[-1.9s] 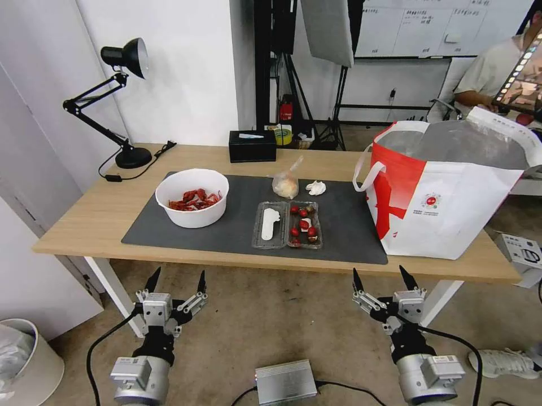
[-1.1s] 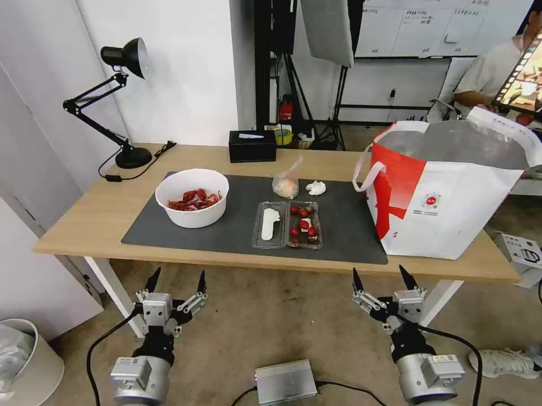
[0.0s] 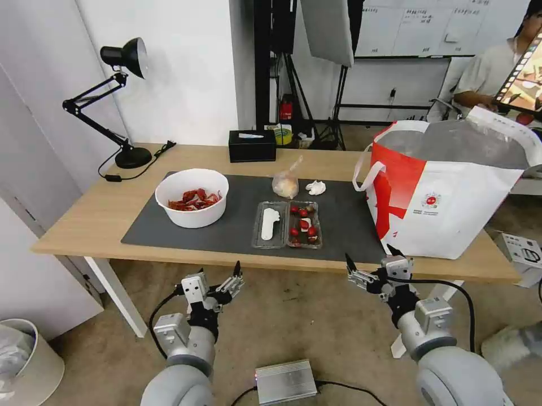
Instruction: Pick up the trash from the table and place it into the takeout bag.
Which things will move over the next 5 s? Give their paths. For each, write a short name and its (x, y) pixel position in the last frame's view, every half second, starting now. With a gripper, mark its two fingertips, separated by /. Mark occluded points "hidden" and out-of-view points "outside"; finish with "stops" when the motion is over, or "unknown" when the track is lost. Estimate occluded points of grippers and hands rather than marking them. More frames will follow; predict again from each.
robot's left gripper: (200, 271)/(238, 263) (241, 274)/(269, 254) (261, 272)/(283, 247) (269, 259)/(290, 232) (276, 258)/(296, 231) (272, 254)/(291, 227) (274, 252)/(293, 226) (271, 251)/(291, 224) (267, 245)/(285, 217) (274, 237)/(291, 209) (285, 230)/(303, 202)
robot's right gripper: (389, 247)/(347, 256) (386, 249)/(345, 258) (385, 253)/(343, 261) (386, 255)/(344, 263) (387, 256)/(346, 265) (388, 259)/(346, 268) (387, 260)/(345, 268) (385, 262)/(344, 269) stops

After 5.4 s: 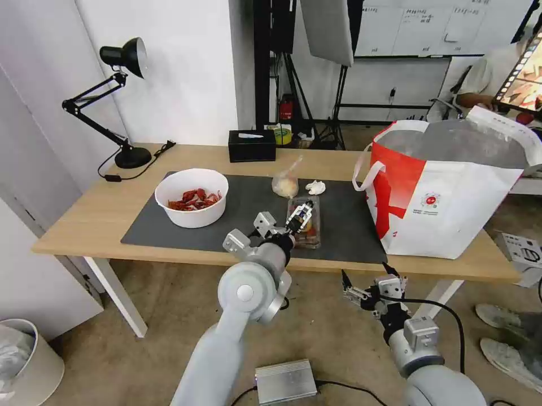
robot's left gripper: (292, 229)/(312, 202) (283, 224)/(309, 205) (296, 212)/(311, 210) (314, 222)/(315, 222) (305, 228)/(306, 228) stops
robot's right gripper: (384, 265)/(343, 273) (384, 266)/(343, 273) (385, 265)/(344, 273) (378, 252)/(339, 256) (368, 227)/(345, 211) (357, 228)/(339, 207) (357, 219)/(338, 198) (347, 220)/(327, 199) (339, 221)/(318, 202) (331, 220)/(310, 202) (323, 219)/(303, 201)

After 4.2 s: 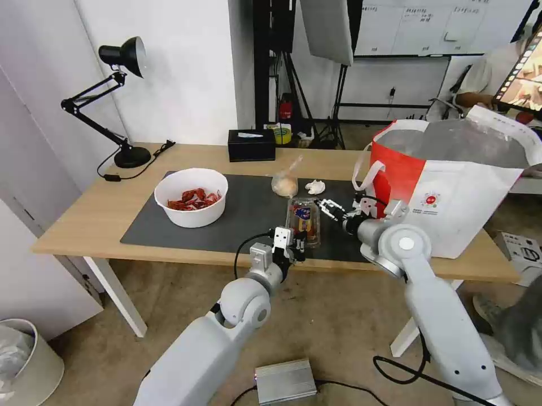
robot's left gripper: (306, 232)/(306, 232) (306, 231)/(306, 231) (305, 229)/(305, 229) (305, 228)/(305, 228) (304, 227)/(305, 227) (305, 227)/(305, 227) (305, 227)/(305, 227) (306, 226)/(306, 226) (304, 223)/(304, 223) (291, 220)/(291, 220) (264, 224)/(281, 226)
robot's right gripper: (336, 221)/(315, 202) (327, 219)/(306, 201) (322, 220)/(301, 202) (317, 220)/(297, 202) (313, 218)/(292, 201) (311, 219)/(291, 202) (307, 220)/(292, 207) (304, 218)/(300, 214) stops

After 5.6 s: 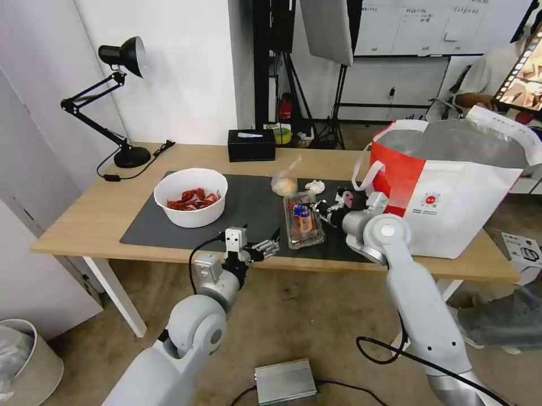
clear clamshell box with cherry tomatoes: (304, 220) (313, 209) (328, 190) (341, 163) (364, 141) (389, 123) (418, 109) (441, 101) (449, 109) (447, 116) (449, 112)
robot's left gripper: (244, 227)/(279, 230) (235, 233)/(270, 236) (233, 240)/(269, 243) (236, 241)/(271, 243) (239, 243)/(274, 245) (239, 244)/(273, 246) (239, 244)/(274, 246) (240, 247)/(275, 248) stops
robot's right gripper: (308, 205)/(308, 204) (317, 193)/(316, 193) (335, 170)/(335, 170) (350, 143)/(350, 143) (375, 123)/(375, 123) (404, 104)/(404, 104) (437, 92)/(437, 92) (465, 84)/(465, 84) (476, 91)/(476, 91) (473, 102)/(473, 102) (478, 97)/(478, 97)

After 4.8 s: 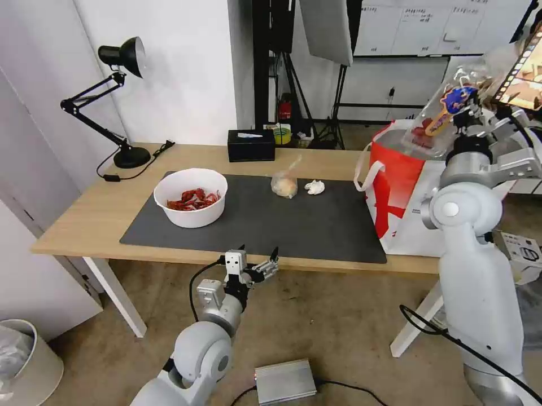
clear clamshell box with cherry tomatoes: (448, 110) (451, 114) (450, 119) (443, 128) hidden hidden hidden hidden hidden hidden hidden
robot's left gripper: (243, 247)/(278, 248) (242, 249)/(277, 250) (243, 248)/(277, 250) (243, 246)/(278, 248) (243, 247)/(278, 248) (242, 246)/(277, 248) (241, 245)/(276, 247) (238, 245)/(274, 246) (234, 242)/(269, 244) (216, 240)/(252, 242) (210, 243)/(245, 246)
robot's right gripper: (474, 95)/(474, 95) (481, 96)/(481, 96) (478, 101)/(478, 101) (468, 109)/(467, 109) (476, 115)/(461, 98) (476, 125)/(450, 96) (449, 118)/(422, 94) (394, 141)/(362, 135) (375, 185)/(341, 190) (372, 218)/(338, 225) (373, 235)/(338, 243)

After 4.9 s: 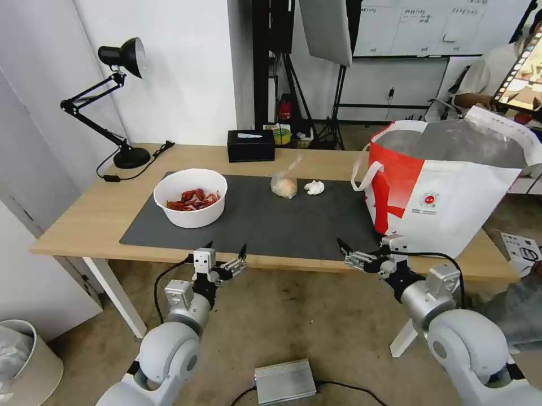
robot's left gripper: (211, 243)/(246, 246) (204, 244)/(240, 246) (204, 247)/(240, 250) (202, 249)/(238, 252) (212, 249)/(247, 252) (211, 248)/(246, 252) (210, 249)/(246, 252) (209, 250)/(244, 253) (210, 252)/(246, 255) stops
robot's right gripper: (373, 233)/(338, 241) (372, 239)/(337, 247) (379, 246)/(343, 252) (374, 246)/(338, 251) (363, 223)/(330, 227) (341, 200)/(310, 203) (338, 183)/(308, 185) (333, 180)/(303, 181) (339, 181)/(309, 182) (339, 185)/(311, 186) (337, 185)/(309, 185)

